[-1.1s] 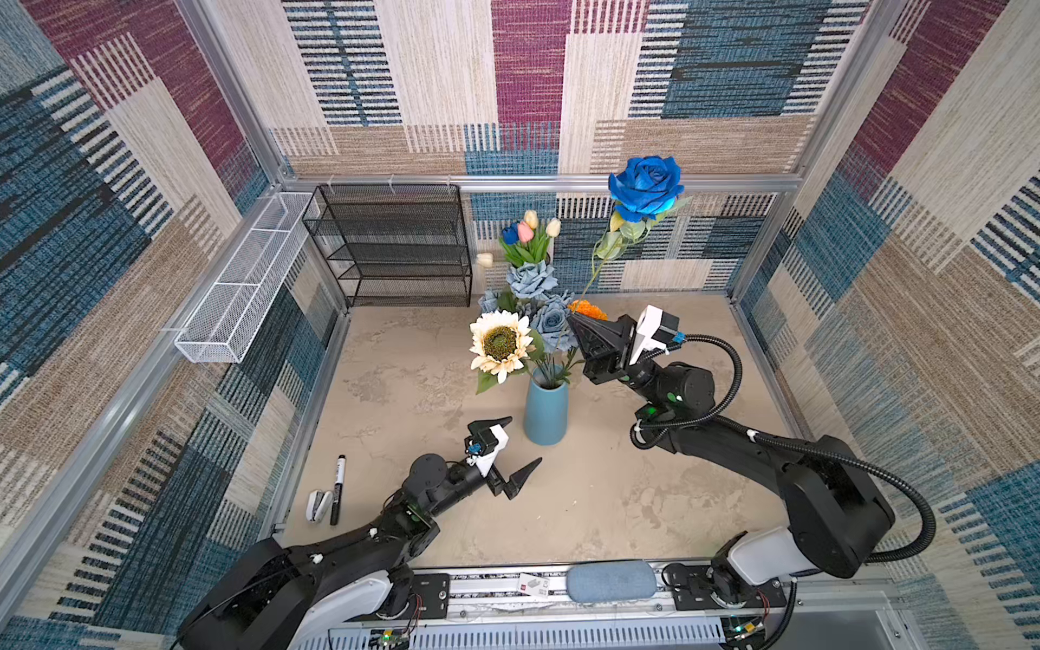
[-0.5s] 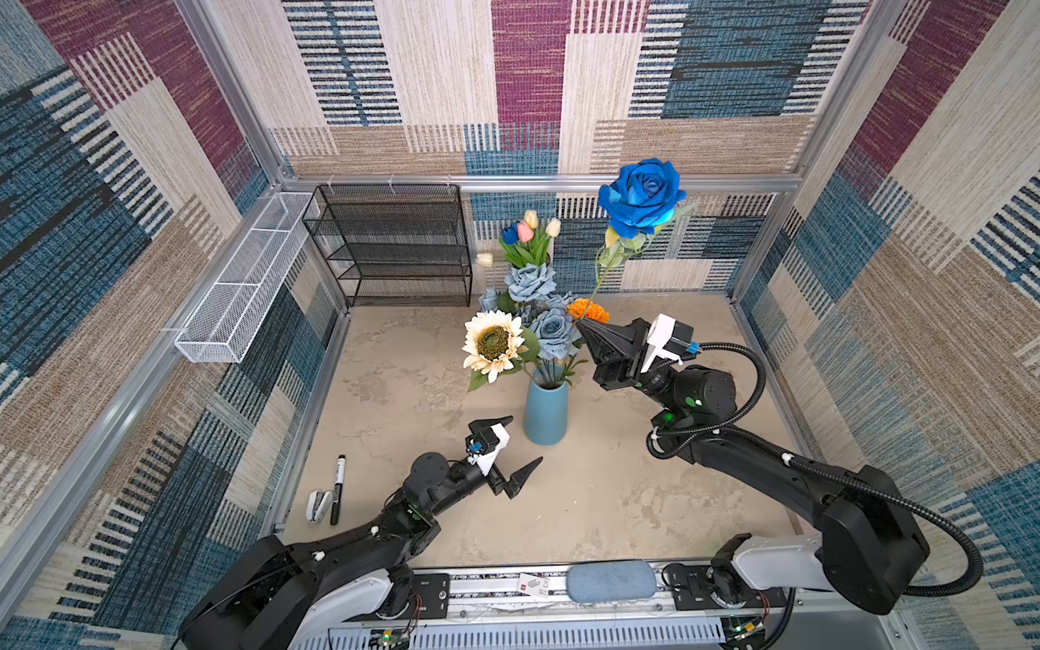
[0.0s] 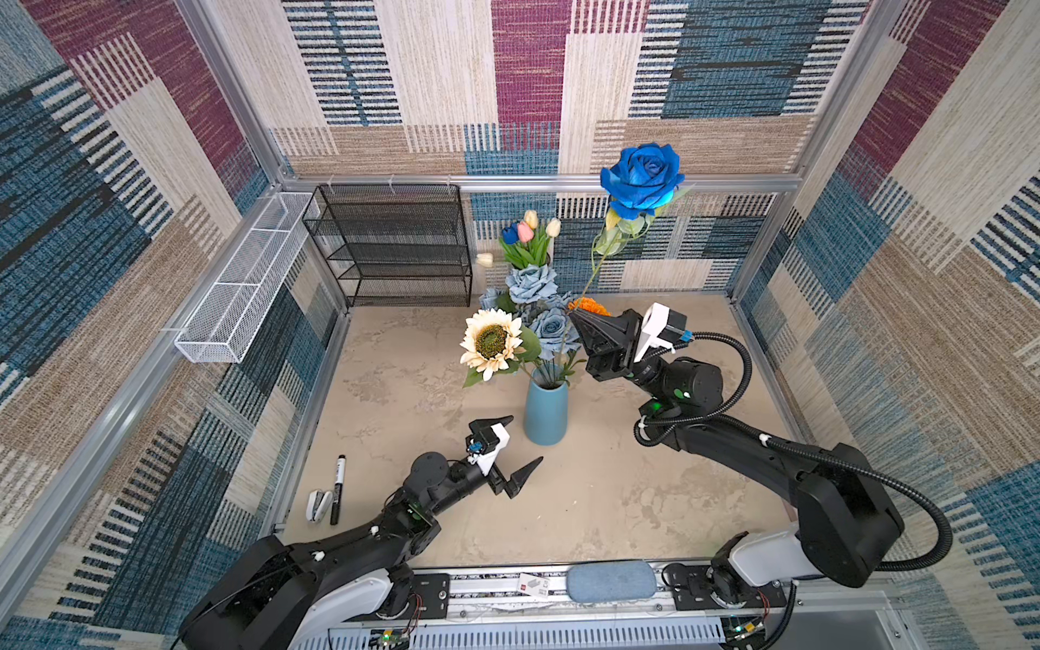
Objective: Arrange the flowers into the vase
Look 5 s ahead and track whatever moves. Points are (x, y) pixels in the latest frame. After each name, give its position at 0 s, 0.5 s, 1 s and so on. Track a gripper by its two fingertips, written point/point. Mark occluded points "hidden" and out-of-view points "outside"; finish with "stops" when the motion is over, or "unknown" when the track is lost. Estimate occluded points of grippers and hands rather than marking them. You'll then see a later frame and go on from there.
bright blue rose: (630, 205) (621, 208) (626, 196) (624, 191) (613, 197) (602, 202) (592, 240) (582, 299) (572, 359) (575, 372) (578, 373)
orange flower: (587, 314) (587, 314) hidden hidden hidden hidden hidden hidden (611, 349) stops
robot's right gripper: (572, 312)/(573, 311) (564, 319)/(564, 318) (574, 301)/(575, 299) (573, 305)/(573, 303) (572, 310)/(572, 309) (568, 311)/(569, 310) (547, 328)/(552, 320) (560, 320)/(577, 300) (610, 324)/(641, 294) (597, 416)/(629, 387) (559, 407)/(588, 378)

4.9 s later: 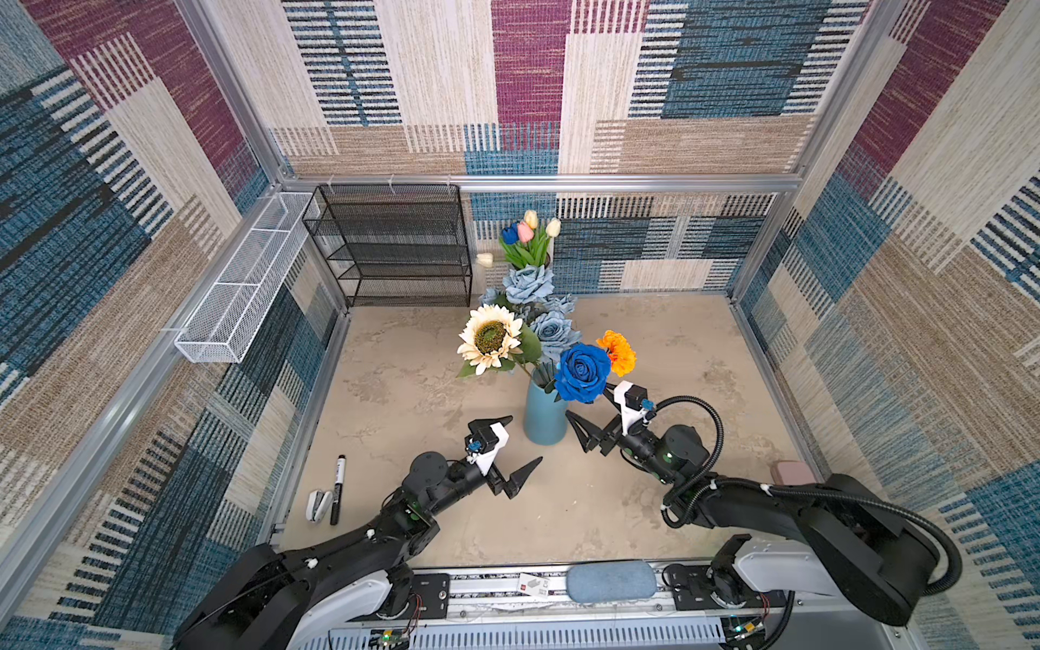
bright blue rose: (580, 374) (570, 370) (549, 353) (549, 353) (583, 307) (598, 257) (624, 236) stops
teal vase: (546, 409) (546, 409) (544, 409) (544, 409) (570, 382) (596, 330) (614, 312) stops
cream sunflower: (494, 341) (494, 341) (494, 341) (486, 338) (512, 304) (562, 234) (588, 213) (589, 209) stops
dusty blue rose bunch: (536, 314) (536, 312) (536, 309) (531, 305) (561, 273) (596, 232) (626, 218) stops
orange flower: (614, 353) (603, 338) (606, 333) (603, 331) (630, 304) (661, 266) (681, 253) stops
robot's left gripper: (512, 419)/(541, 458) (513, 419)/(541, 458) (513, 419)/(541, 458) (513, 419)/(541, 459) (513, 419)/(541, 458) (512, 418)/(541, 458) (512, 418)/(540, 457) (512, 418)/(540, 457) (511, 418)/(540, 457) (485, 400)/(523, 431) (402, 389)/(446, 392)
robot's right gripper: (567, 413)/(596, 385) (538, 398)/(565, 367) (527, 390)/(549, 363) (526, 386)/(547, 361) (553, 351)/(576, 331) (585, 297)/(609, 283) (606, 277)/(632, 268) (609, 272)/(635, 265) (606, 271)/(640, 261) (614, 292)/(650, 282) (639, 329)/(682, 322)

